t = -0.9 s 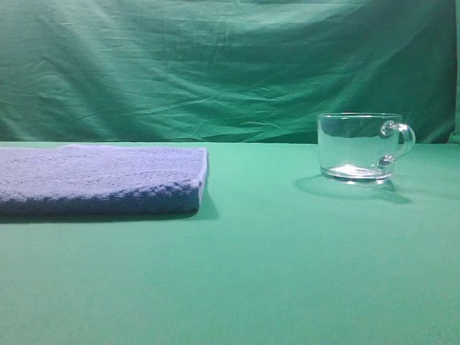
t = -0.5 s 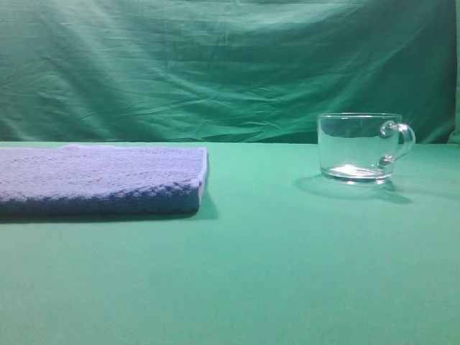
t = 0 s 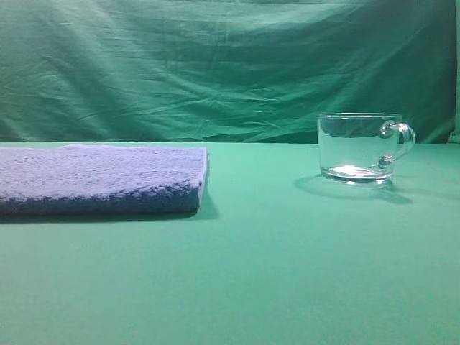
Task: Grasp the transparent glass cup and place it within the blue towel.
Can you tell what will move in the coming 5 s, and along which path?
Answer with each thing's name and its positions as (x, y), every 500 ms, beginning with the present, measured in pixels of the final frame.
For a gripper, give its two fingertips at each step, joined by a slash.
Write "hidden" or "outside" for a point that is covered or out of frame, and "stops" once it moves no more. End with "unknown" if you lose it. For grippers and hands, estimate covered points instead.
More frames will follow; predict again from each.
transparent glass cup: (364, 147) (364, 147) (364, 147) (364, 147) (364, 147) (364, 147) (364, 147) (311, 132) (221, 108) (131, 83) (106, 102)
black robot gripper: outside outside outside outside outside outside (367, 143)/(424, 142) (318, 131)/(365, 131) (235, 112)/(267, 112) (152, 93)/(168, 93) (128, 69)/(148, 71)

